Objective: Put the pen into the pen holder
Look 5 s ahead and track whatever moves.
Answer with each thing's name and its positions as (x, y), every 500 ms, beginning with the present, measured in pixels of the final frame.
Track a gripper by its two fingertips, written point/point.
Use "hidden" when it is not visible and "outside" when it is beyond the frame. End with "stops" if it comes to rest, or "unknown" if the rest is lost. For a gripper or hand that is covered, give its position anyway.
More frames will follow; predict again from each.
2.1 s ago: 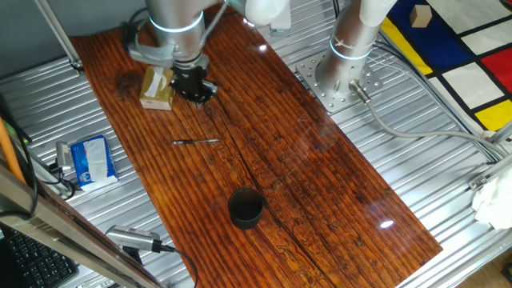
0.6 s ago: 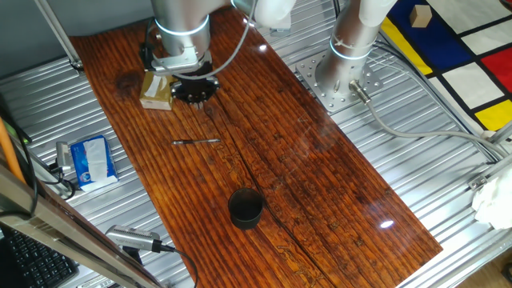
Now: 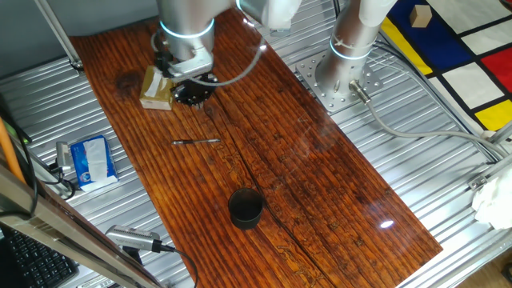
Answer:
gripper: (197, 106)/(197, 106) (188, 111)/(188, 111) (180, 121)/(180, 121) (177, 127)/(177, 127) (178, 132)/(178, 132) stops

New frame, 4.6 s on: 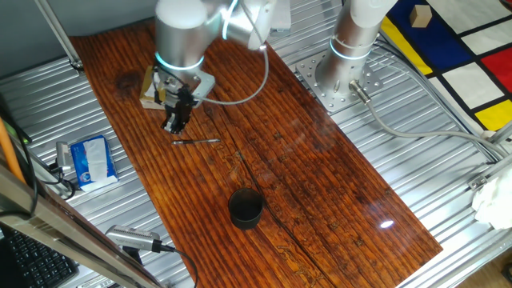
gripper: (178, 134)/(178, 134) (178, 134)/(178, 134) (179, 134)/(179, 134) (178, 134)/(178, 134) (179, 134)/(179, 134) (179, 134)/(178, 136) (178, 135)/(177, 141) (177, 137)/(175, 142) (175, 137)/(173, 146) stops

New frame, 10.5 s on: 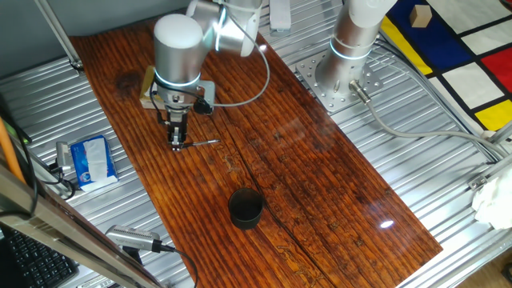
black and clear pen: (196, 144) (196, 145) (196, 146) (197, 146) (196, 146) (195, 148) (194, 149) (193, 151) (194, 154) (197, 157) (199, 161)

